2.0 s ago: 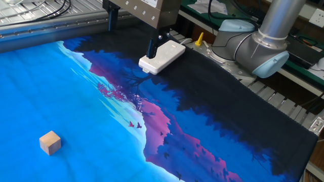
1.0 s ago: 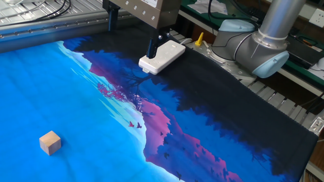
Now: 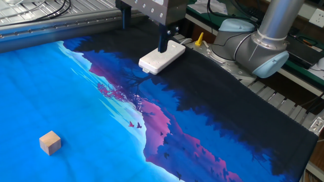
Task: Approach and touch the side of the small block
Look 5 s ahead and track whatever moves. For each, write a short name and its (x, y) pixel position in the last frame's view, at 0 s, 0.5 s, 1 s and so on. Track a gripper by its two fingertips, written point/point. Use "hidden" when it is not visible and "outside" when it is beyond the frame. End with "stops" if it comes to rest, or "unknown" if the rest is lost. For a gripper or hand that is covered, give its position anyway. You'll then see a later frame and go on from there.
gripper: (145, 40)/(143, 38) (120, 40)/(118, 38) (107, 40)/(105, 38) (111, 43)/(109, 41) (120, 46)/(118, 44) (129, 50)/(127, 49) (131, 51)/(129, 49) (131, 50)/(129, 49) (131, 50)/(128, 48) (125, 64)/(123, 62) (118, 86)/(116, 84)

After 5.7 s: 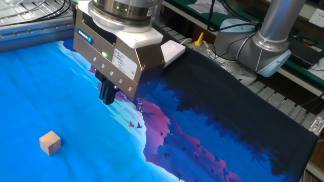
gripper: (107, 101)/(105, 99) (109, 102)/(106, 100) (118, 99)/(116, 97) (127, 94)/(125, 92) (133, 96)/(130, 94) (114, 107)/(112, 105) (97, 129)/(95, 127) (107, 129)/(105, 127) (109, 130)/(107, 128) (91, 144)/(89, 142) (77, 149)/(74, 147)

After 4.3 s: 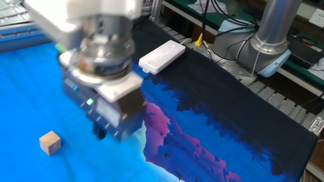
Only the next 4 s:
gripper: (103, 134)/(101, 132) (83, 148)/(81, 146) (73, 149)/(70, 147) (68, 149)/(66, 147) (66, 151)/(63, 149) (64, 152)/(61, 150) (61, 150)/(58, 148) (57, 149)/(55, 147) (69, 158)/(67, 156)

